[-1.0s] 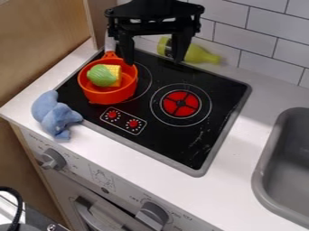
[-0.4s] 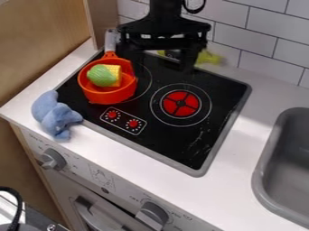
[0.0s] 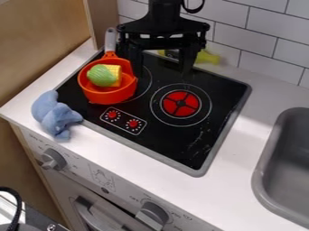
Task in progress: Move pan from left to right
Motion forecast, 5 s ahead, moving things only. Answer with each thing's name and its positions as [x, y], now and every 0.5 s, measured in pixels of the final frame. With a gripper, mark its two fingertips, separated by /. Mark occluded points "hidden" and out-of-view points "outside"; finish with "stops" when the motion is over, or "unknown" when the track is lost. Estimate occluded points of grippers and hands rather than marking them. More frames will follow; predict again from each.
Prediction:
orange pan with gray handle: [108, 78] [108, 78] [108, 78] [108, 78] [108, 78] [108, 79] [110, 81] [113, 86] [125, 84] [145, 80] [165, 75]
toy corn with green husk: [104, 76] [104, 76] [104, 76] [105, 75] [106, 69] [105, 73] [107, 77] [111, 81] [122, 80] [141, 75] [160, 70]
black robot gripper: [137, 77]/[185, 75] [131, 70]/[176, 72] [102, 57]/[139, 66] [108, 65]/[146, 73] [120, 86]/[160, 91] [122, 90]/[162, 97] [130, 95]/[155, 100] [136, 93]/[148, 95] [149, 86]/[160, 89] [170, 83]/[181, 86] [192, 80]/[203, 83]

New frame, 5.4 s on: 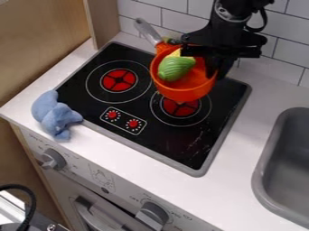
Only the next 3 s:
orange pan with gray handle: [182, 71] [182, 82] [182, 93] [181, 97] stops
toy corn with green husk: [176, 66] [175, 77] [175, 88] [174, 92] stops
black robot gripper: [209, 78]/[220, 80] [205, 86]/[222, 88] [201, 93]/[225, 96] [196, 91]/[230, 93] [192, 83]/[235, 84] [158, 71]/[205, 73] [116, 56]/[162, 59]

